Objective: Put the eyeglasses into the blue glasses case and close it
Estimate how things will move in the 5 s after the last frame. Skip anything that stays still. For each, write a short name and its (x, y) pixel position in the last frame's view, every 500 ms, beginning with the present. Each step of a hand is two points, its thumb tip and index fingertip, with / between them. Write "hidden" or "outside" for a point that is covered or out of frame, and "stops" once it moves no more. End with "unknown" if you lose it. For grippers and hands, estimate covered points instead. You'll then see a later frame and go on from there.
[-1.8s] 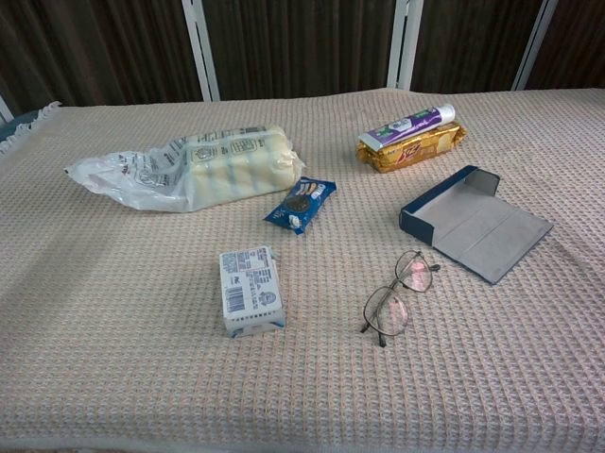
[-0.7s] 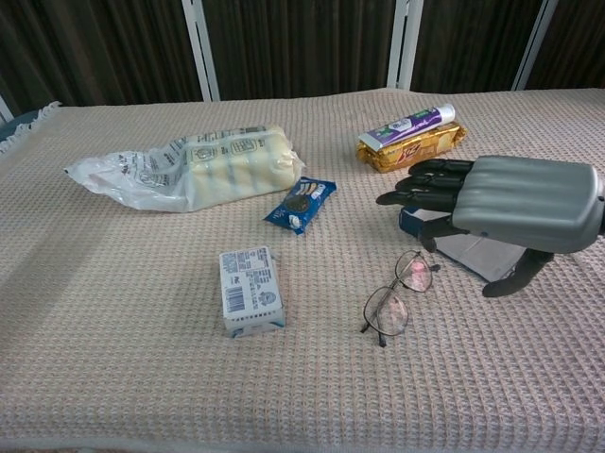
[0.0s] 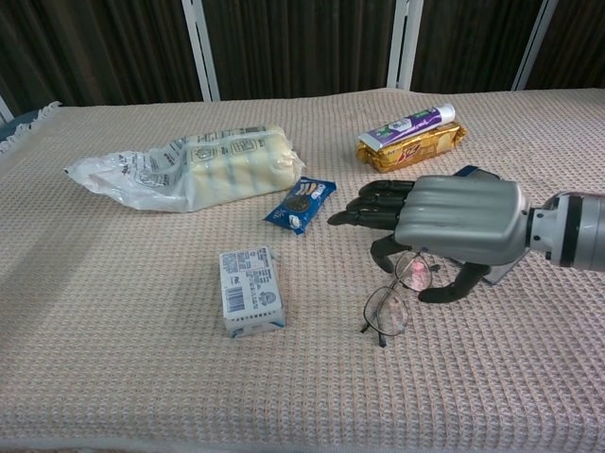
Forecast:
wire-rimmed eyeglasses: (400, 294) (402, 294) (406, 288) (434, 257) (506, 225) (513, 216) (477, 212) (461, 210) (453, 210) stops
five-fingered robot hand: (419, 297)/(392, 272) (409, 296)/(403, 278) (404, 290)/(413, 279) (429, 261)/(443, 253) (500, 228)/(516, 220) (510, 219)/(526, 212) (482, 216)/(484, 205) (481, 223)/(458, 202) (506, 195)/(464, 162) (549, 223)/(514, 185) (576, 250)/(548, 210)

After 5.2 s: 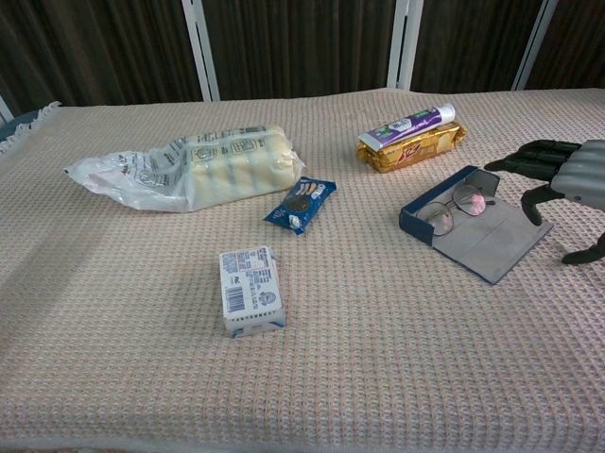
wire-rimmed eyeglasses: (453, 210) (453, 210) (449, 208) (440, 202) (438, 200) (449, 206) (494, 239) (502, 254) (501, 260) hidden hidden
blue glasses case: (475, 224) (475, 224) (471, 222) (460, 212) (451, 203) (467, 210) (516, 246) (518, 258) (519, 256) (523, 243) (534, 230)
five-fingered robot hand: (562, 260)/(539, 225) (537, 255)/(520, 231) (523, 253)/(508, 234) (500, 239)/(499, 226) (479, 222)/(487, 211) (499, 230)/(515, 219) (568, 271)/(585, 257) (559, 272)/(578, 261) (533, 262)/(550, 249) (517, 234)/(525, 215) (529, 212)/(533, 192)

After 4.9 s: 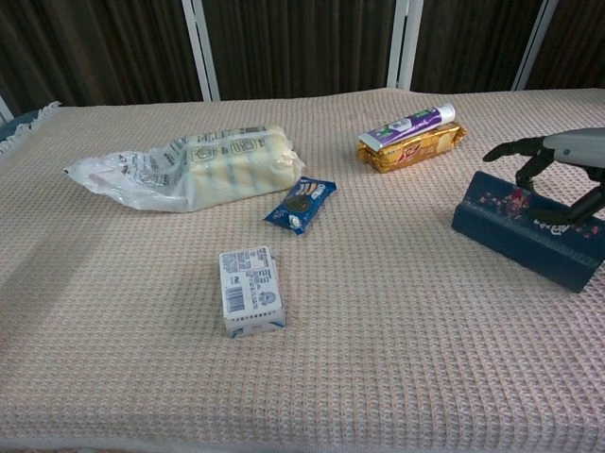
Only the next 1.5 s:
five-fingered robot hand: (527, 212)/(532, 193) (534, 209)/(537, 188) (547, 203)/(527, 165) (555, 200)/(522, 152)

